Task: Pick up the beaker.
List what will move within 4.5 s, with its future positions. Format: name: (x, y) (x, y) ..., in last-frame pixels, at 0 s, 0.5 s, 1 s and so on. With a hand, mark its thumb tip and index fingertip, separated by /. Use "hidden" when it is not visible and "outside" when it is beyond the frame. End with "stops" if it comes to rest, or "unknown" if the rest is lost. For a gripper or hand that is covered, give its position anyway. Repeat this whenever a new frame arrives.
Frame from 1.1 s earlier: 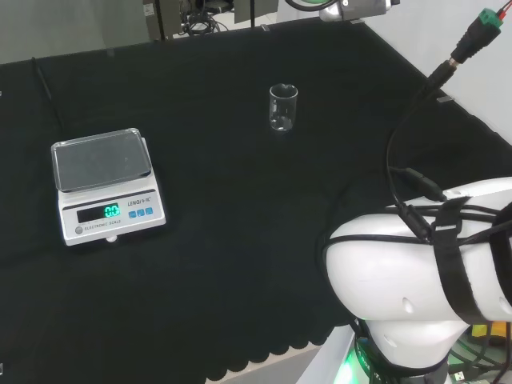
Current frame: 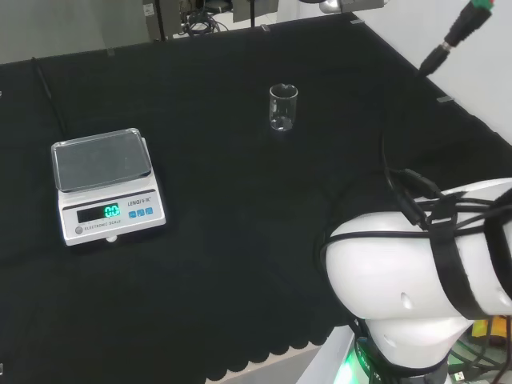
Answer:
five-fingered robot hand: outside (249, 22)/(302, 1) (256, 38)/(297, 8) (266, 58)/(290, 18) (265, 73)/(288, 36) (264, 84)/(286, 49) (262, 94)/(283, 62) (263, 100)/(283, 67) (267, 109)/(282, 80) (274, 114)/(278, 93)

